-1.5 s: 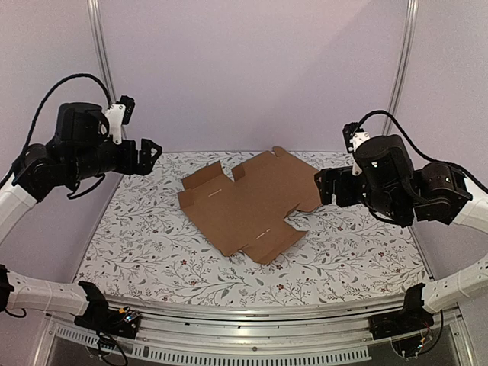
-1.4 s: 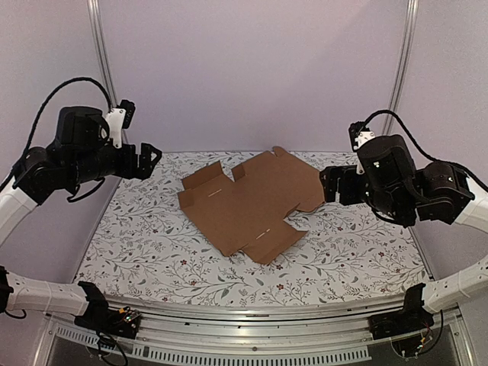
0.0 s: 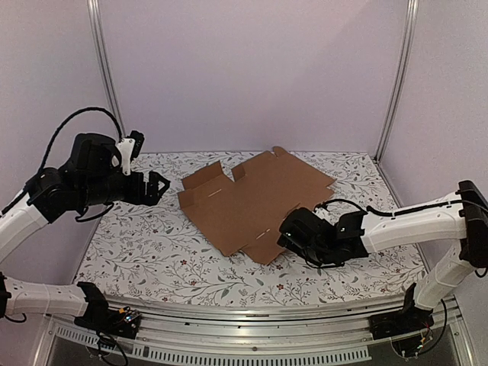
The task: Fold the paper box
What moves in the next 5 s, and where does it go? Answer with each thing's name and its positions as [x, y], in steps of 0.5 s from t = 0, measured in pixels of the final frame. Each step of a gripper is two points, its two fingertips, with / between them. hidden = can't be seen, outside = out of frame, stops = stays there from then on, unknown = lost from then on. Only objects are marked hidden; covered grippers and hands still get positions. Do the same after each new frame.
brown cardboard box: [250, 202] [250, 201] [249, 201] [248, 201] [243, 204] [226, 218] [226, 225] [232, 237] stops
robot's left gripper: [139, 180]/[169, 185] [139, 182]/[168, 188] [138, 182]/[168, 189] [138, 183]/[168, 189] [134, 177]/[164, 183] [132, 171]/[163, 177] [135, 172]/[165, 179] [134, 176]/[164, 182] [135, 177]/[164, 183] [138, 178]/[168, 185] [145, 178]/[175, 185]
robot's right gripper: [283, 233]/[308, 248] [280, 235]/[294, 247] [279, 239]/[287, 247] [283, 244]/[283, 245] [285, 241]/[286, 242] [292, 238]/[292, 238] [294, 212]/[294, 212] [288, 198]/[288, 198] [278, 201]/[283, 187] [296, 202]/[313, 183] [318, 249]/[341, 247]

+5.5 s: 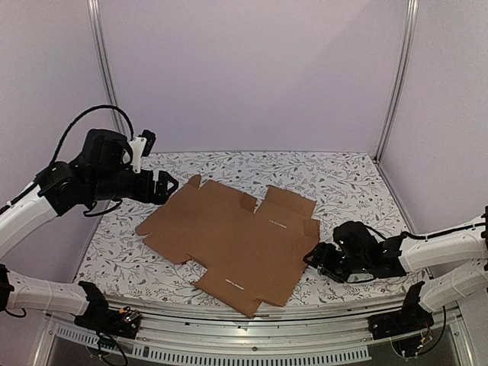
brown cardboard box: [233, 240] [232, 240] [231, 241] [230, 237] [227, 222] [245, 226] [267, 230] [281, 238] [278, 244] [278, 260] [280, 270]
robot's left gripper: [148, 179]/[178, 185] [148, 179]/[177, 185] [148, 179]/[178, 185] [149, 179]/[178, 186] [142, 174]/[172, 181] [139, 163]/[169, 171] [138, 172]/[168, 180] [141, 183]/[171, 189] [159, 197]/[187, 201] [167, 206]/[186, 208] [173, 216]/[188, 218]
robot's right gripper: [304, 258]/[321, 269] [292, 256]/[299, 268] [292, 264]/[293, 267] [293, 264]/[293, 264] [292, 226]/[292, 226] [308, 191]/[309, 191] [305, 170]/[305, 169] [290, 167]/[290, 166] [278, 178]/[278, 177] [276, 190]/[276, 189] [276, 194]/[276, 194]

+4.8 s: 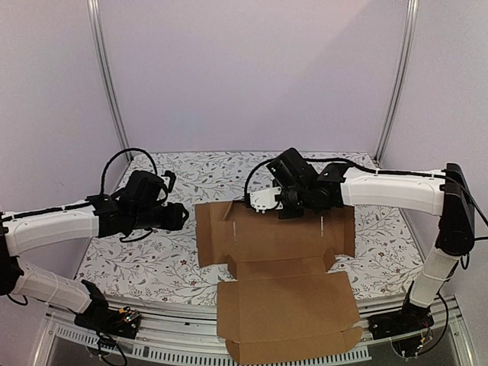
brown cardboard box: [281, 275] [279, 261] [277, 254] [269, 248] [265, 249] [264, 250] [263, 249] [264, 248] [256, 242] [260, 250] [265, 255]
robot's left gripper: [173, 213]/[188, 215] [176, 215]/[191, 217] [175, 195]/[177, 195] [196, 194]/[196, 194] [206, 194]/[206, 194] [219, 198]/[220, 198] [217, 200]/[217, 200] [196, 199]/[197, 199] [189, 234]/[189, 234] [195, 223]/[195, 223] [207, 222]/[207, 222]
robot's right gripper: [277, 198]/[277, 198] [274, 188]/[274, 188] [273, 189]/[273, 188] [267, 184]/[267, 183] [264, 189]/[264, 188] [264, 191]/[264, 191] [264, 191]/[264, 190] [267, 188]/[267, 187] [269, 180]/[269, 179] [273, 189]/[273, 188] [275, 192]/[275, 192]

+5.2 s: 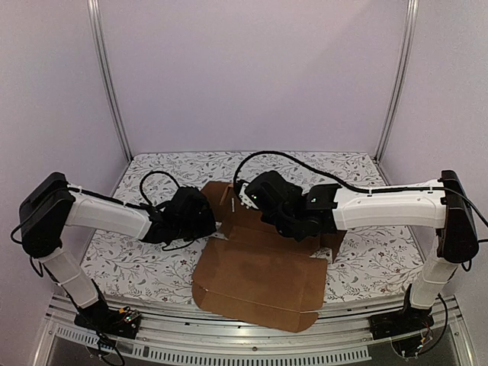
brown cardboard box: [266, 255] [267, 255] [272, 256] [274, 258] [280, 260] [288, 281] [290, 281] [286, 271] [280, 261] [276, 258] [276, 258]
robot's left gripper: [212, 223]/[212, 223] [223, 230]/[223, 230] [237, 231]/[237, 231] [237, 228]/[237, 228] [209, 222]/[209, 222] [192, 220]/[192, 220] [214, 224]/[215, 224] [220, 228]/[220, 228] [217, 226]/[220, 226] [217, 227]/[221, 227] [220, 229]/[226, 230]
robot's right gripper: [276, 192]/[276, 192] [276, 193]/[277, 192] [280, 193]/[280, 193] [282, 194]/[283, 194] [287, 196]/[288, 196] [284, 211]/[284, 211] [280, 213]/[280, 212] [276, 194]/[276, 194] [272, 197]/[272, 196] stops

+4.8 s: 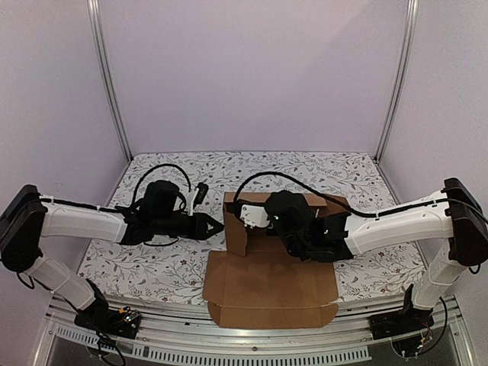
brown cardboard box: [276, 258] [276, 259] [275, 261] [275, 263] [275, 265] [275, 266] [275, 266] [275, 267] [273, 270] [275, 274] [278, 277]
robot's left gripper: [218, 228]/[223, 228] [221, 229]/[228, 230] [223, 226]/[232, 229] [224, 225]/[237, 230] [224, 222]/[237, 226] [229, 226]/[236, 228] [232, 223]/[246, 227] [236, 222]/[249, 225] [239, 221]/[240, 222] [242, 223]/[243, 224] [251, 222]/[252, 222]
robot's right gripper: [272, 197]/[272, 197] [275, 198]/[275, 198] [274, 200]/[275, 199] [276, 204]/[276, 204] [277, 208]/[277, 208] [278, 210]/[278, 210] [279, 210]/[280, 210] [280, 210]/[280, 210] [276, 216]/[279, 208] [264, 219]/[281, 186] [276, 199]/[296, 174]

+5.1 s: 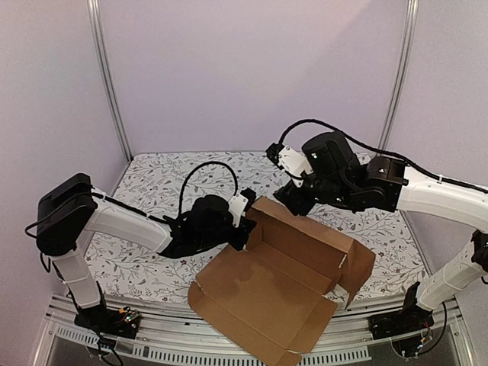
robot's left gripper: [253, 223]/[254, 224] [251, 223]/[256, 227] [240, 227]/[251, 233] [245, 222]/[257, 229] [257, 222]/[257, 222] [249, 222]/[260, 228] [244, 222]/[260, 232] [253, 223]/[262, 228] [258, 225]/[259, 226] [250, 216]/[261, 222] [257, 213]/[258, 213]
robot's right gripper: [274, 195]/[291, 179] [264, 192]/[265, 191] [257, 199]/[257, 199] [256, 199]/[257, 199] [256, 199]/[256, 198] [255, 200]/[256, 199] [255, 203]/[256, 203] stops

